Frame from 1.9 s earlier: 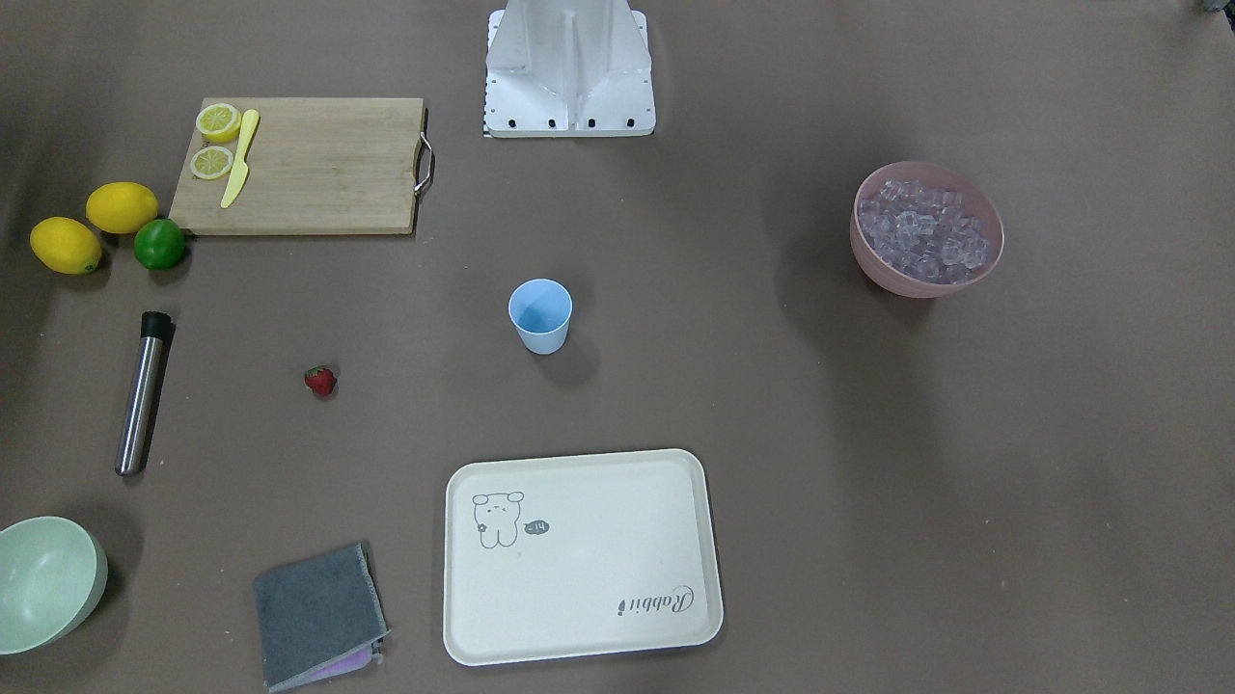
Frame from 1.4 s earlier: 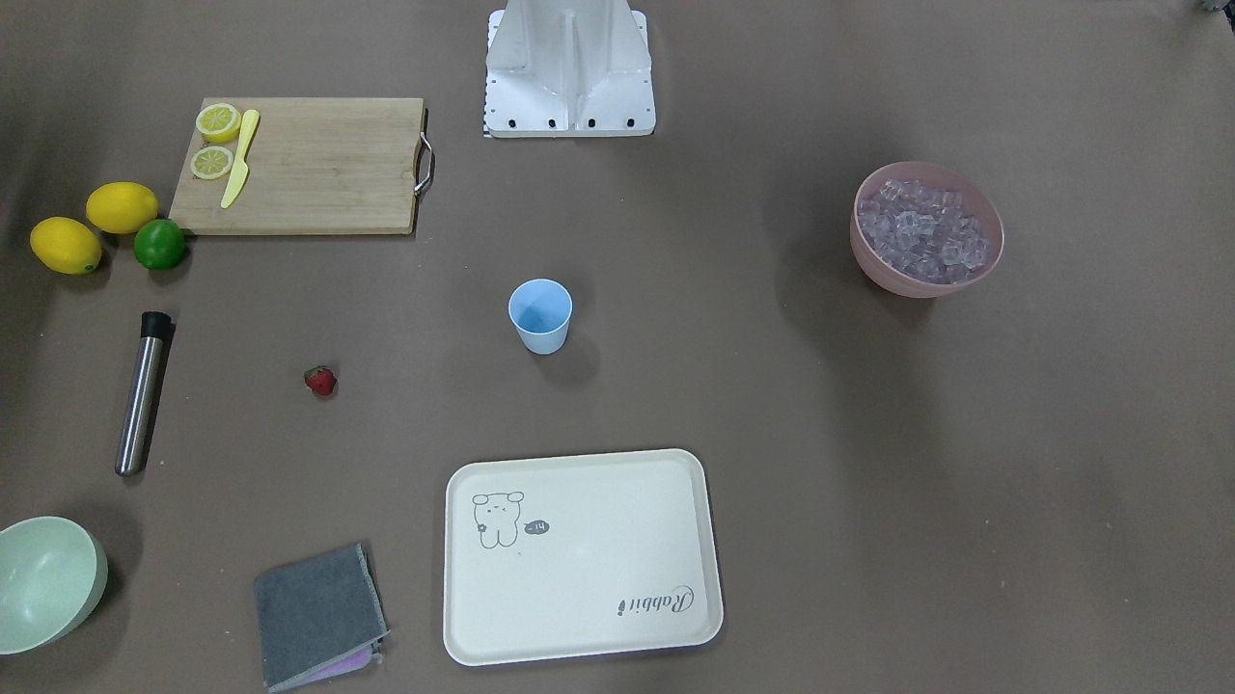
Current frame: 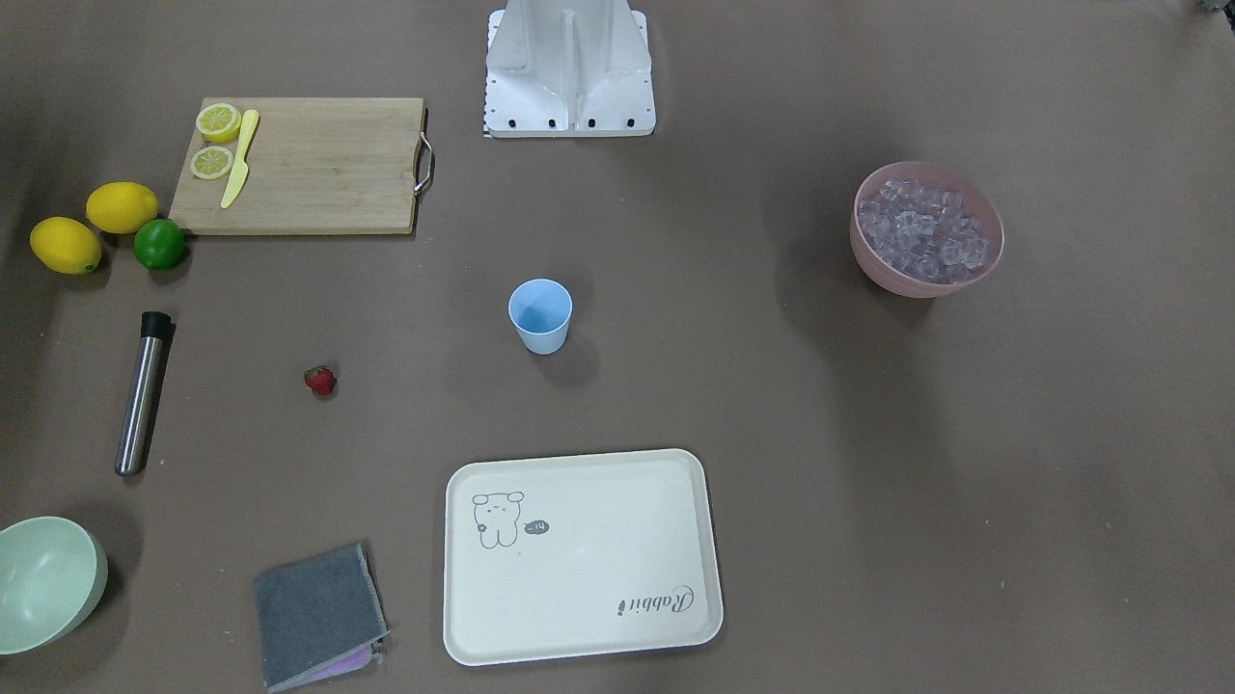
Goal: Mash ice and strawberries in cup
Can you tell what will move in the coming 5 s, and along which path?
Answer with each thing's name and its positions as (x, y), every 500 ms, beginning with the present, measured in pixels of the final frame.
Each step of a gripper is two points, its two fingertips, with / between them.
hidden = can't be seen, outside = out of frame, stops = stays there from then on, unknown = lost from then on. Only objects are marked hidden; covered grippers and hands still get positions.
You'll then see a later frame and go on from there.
robot's left gripper: outside outside outside outside outside outside outside/(1207, 245) (1082, 237)/(1014, 225) (965, 230)/(905, 210) (939, 233)/(891, 217) (940, 238)/(897, 224)

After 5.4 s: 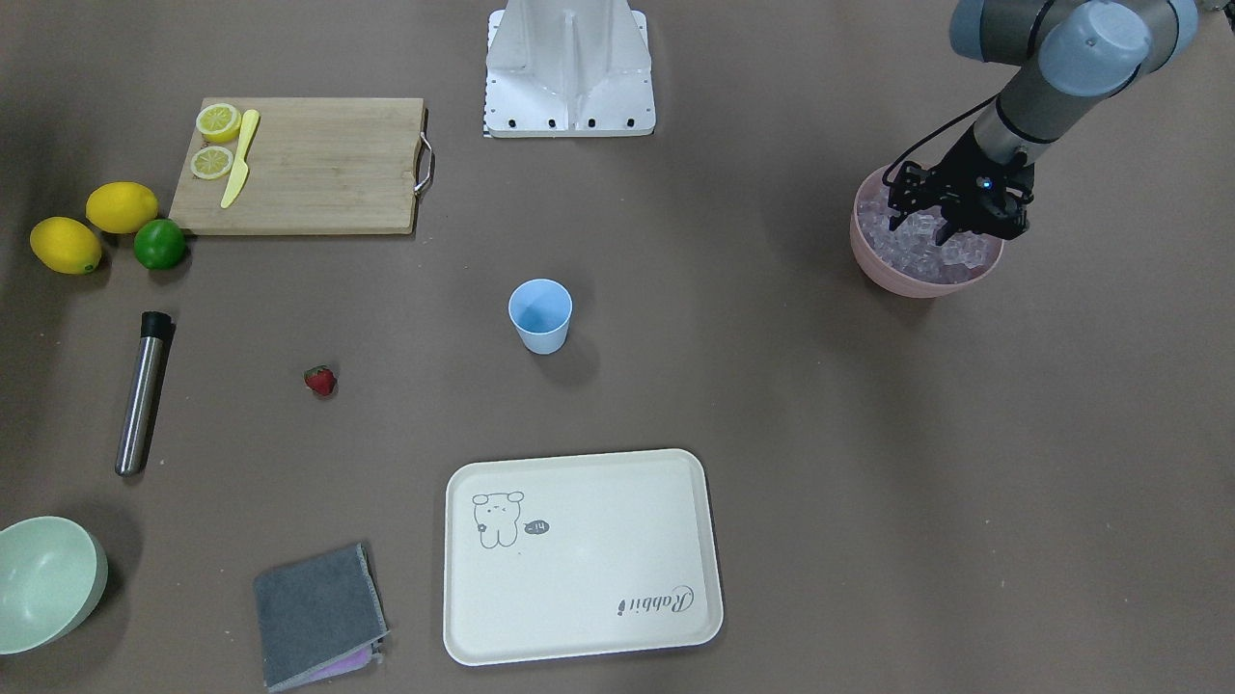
clear ice cube: (920, 227) (917, 228) (914, 229) (911, 229) (931, 226) (929, 232) (802, 252) (676, 273) (585, 287) hidden hidden
robot's left gripper: (937, 241)/(893, 227) (934, 248)/(893, 234) (924, 244)/(887, 231) (918, 238)/(897, 231) (945, 225)/(923, 218) (929, 239)/(906, 231) (756, 276)/(733, 266) (620, 288)/(597, 278) (565, 291)/(542, 282) (560, 295)/(535, 286) (600, 293)/(531, 270)

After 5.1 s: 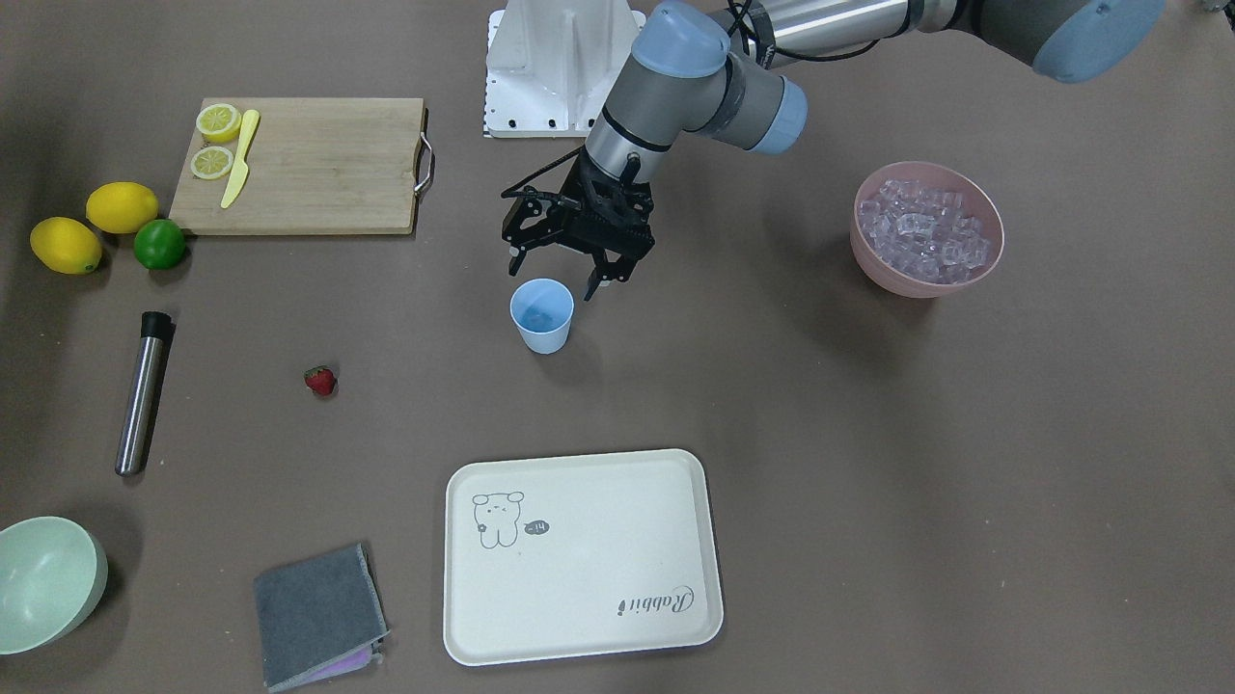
robot's left gripper: (619, 289)/(548, 267) (821, 275)/(745, 254) (963, 230)/(889, 220) (964, 211)/(897, 211) (949, 208)/(895, 209) (929, 222)/(882, 221) (929, 223)/(886, 222) (942, 222)/(902, 221) (933, 224)/(894, 222) stops

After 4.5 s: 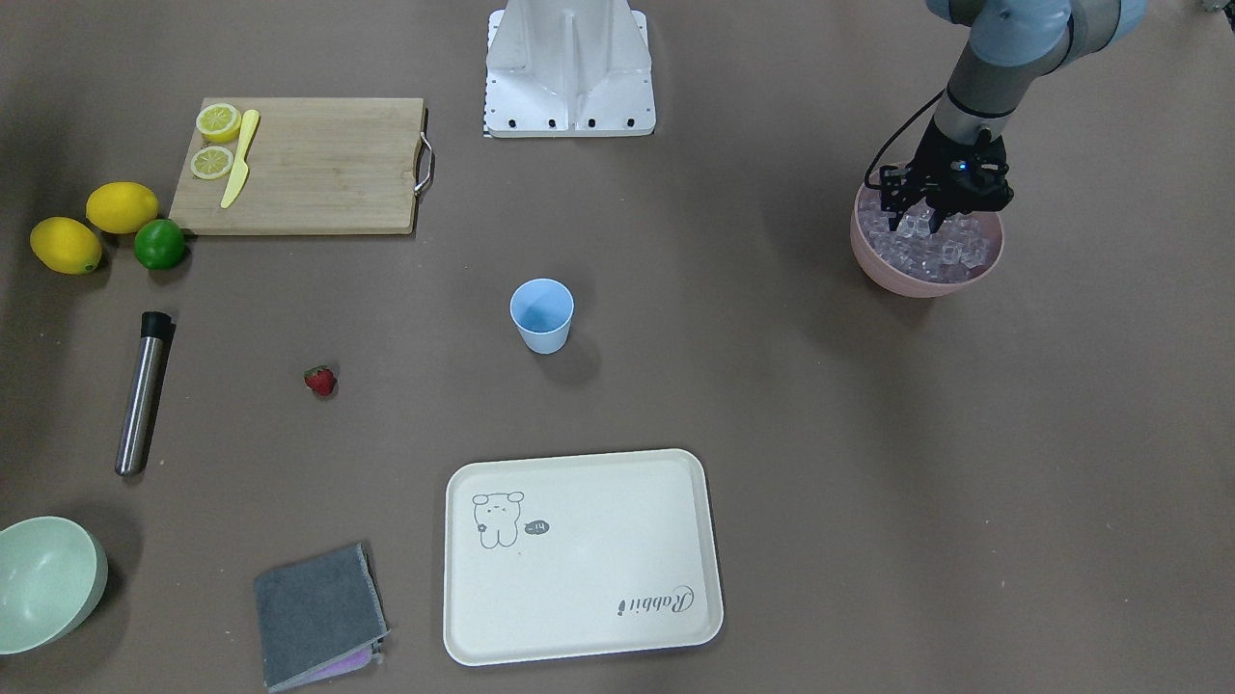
clear ice cube: (915, 224) (927, 228) (940, 233) (946, 227) (921, 224) (828, 241) (676, 267) (578, 289) (566, 303) (554, 317) (551, 322)
robot's left gripper: (929, 230)/(894, 228) (927, 230)/(901, 229) (940, 236)/(924, 235) (955, 236)/(939, 235) (925, 224)/(908, 220) (785, 253)/(767, 247) (625, 262)/(607, 256) (576, 319)/(558, 314) (559, 315)/(542, 310) (564, 310)/(531, 301) (607, 287)/(534, 268)

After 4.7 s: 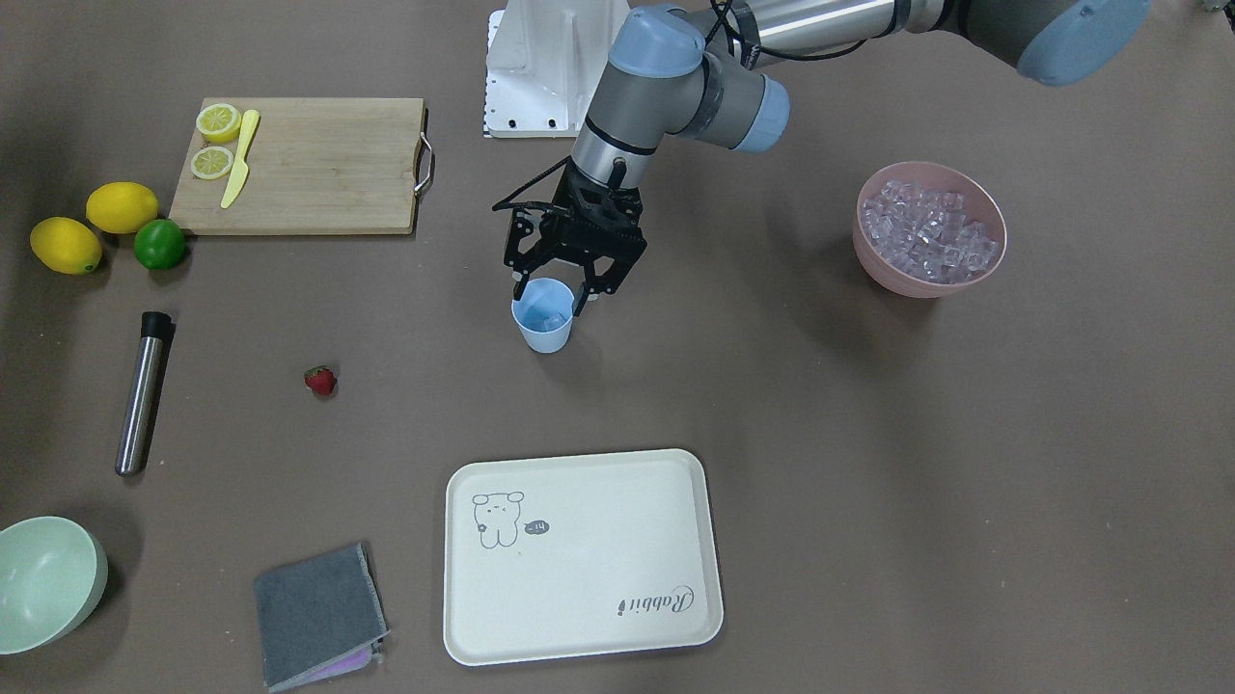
robot's left gripper: (570, 309)/(523, 296) (660, 273)/(584, 252) (841, 250)/(764, 226) (945, 203)/(869, 186) (976, 221)/(903, 207) (972, 243)/(907, 227) (957, 234)/(900, 218) (956, 231)/(907, 216) (956, 232)/(915, 219) (951, 233)/(912, 220) (949, 240)/(911, 227)

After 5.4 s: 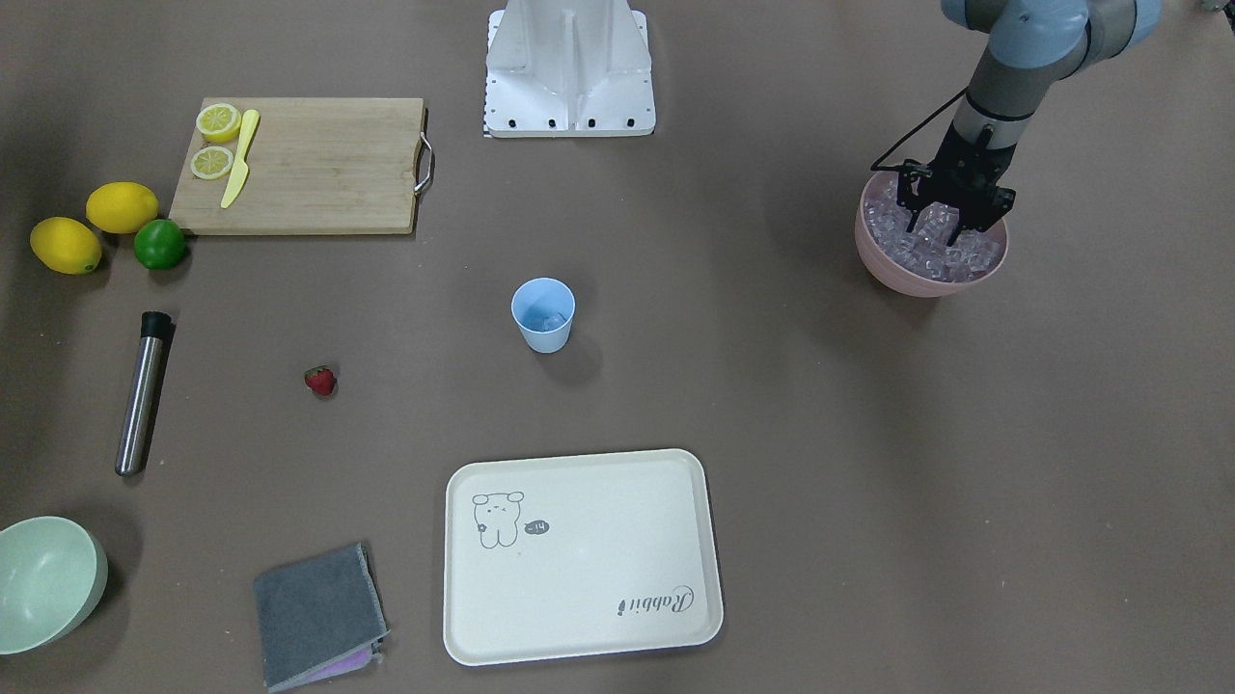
clear ice cube: (938, 220) (937, 220) (936, 219) (938, 214) (925, 212) (793, 250) (695, 274) (632, 282) (569, 291) (548, 304) (542, 318)
robot's left gripper: (949, 243)/(912, 230) (949, 241)/(912, 228) (944, 240)/(916, 230) (940, 233)/(923, 227) (940, 223)/(922, 217) (804, 270)/(786, 262) (673, 278)/(655, 269) (573, 280)/(554, 273) (558, 303)/(539, 296) (564, 303)/(530, 292) (625, 306)/(551, 282)

